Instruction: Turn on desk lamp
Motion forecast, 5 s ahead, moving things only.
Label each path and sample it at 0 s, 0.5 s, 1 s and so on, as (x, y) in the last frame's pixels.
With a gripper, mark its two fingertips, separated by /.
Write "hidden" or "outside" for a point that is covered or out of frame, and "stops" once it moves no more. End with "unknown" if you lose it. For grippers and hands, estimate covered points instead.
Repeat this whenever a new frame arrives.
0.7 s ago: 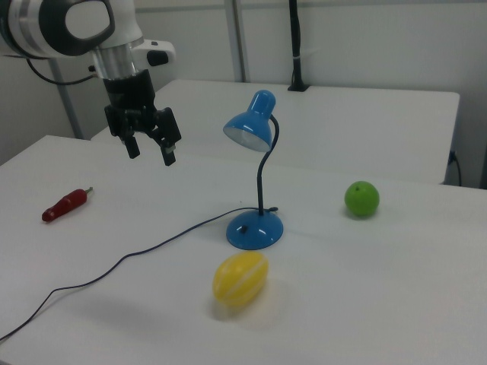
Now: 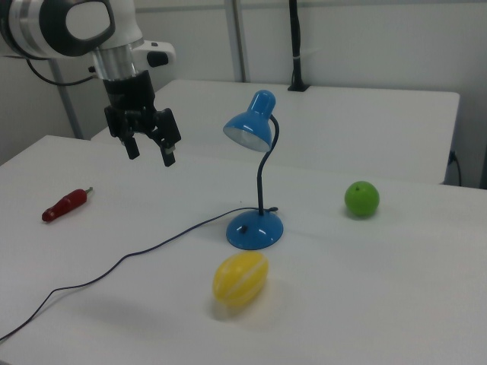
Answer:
gripper: (175, 164)/(143, 159) (174, 165)/(144, 159) (164, 169)/(156, 167) (162, 172)/(162, 172) (183, 194)/(183, 193) (206, 214)/(205, 214) (230, 221)/(230, 221) (245, 222)/(245, 222) (249, 221)/(248, 221) (251, 223)/(251, 223) (252, 224)/(252, 224)

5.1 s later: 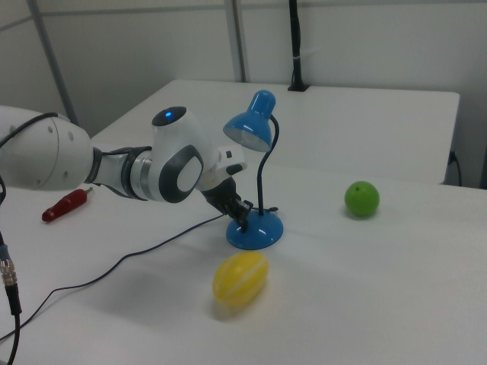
gripper: (252, 225)/(252, 225) (253, 223)/(253, 223) (253, 223)/(253, 223) (253, 223)/(253, 223) (253, 223)/(253, 223) (255, 224)/(255, 224) (255, 225)/(254, 225) (210, 220)/(209, 220) (150, 190)/(150, 189) (125, 170)/(124, 170) (139, 173)/(124, 171)

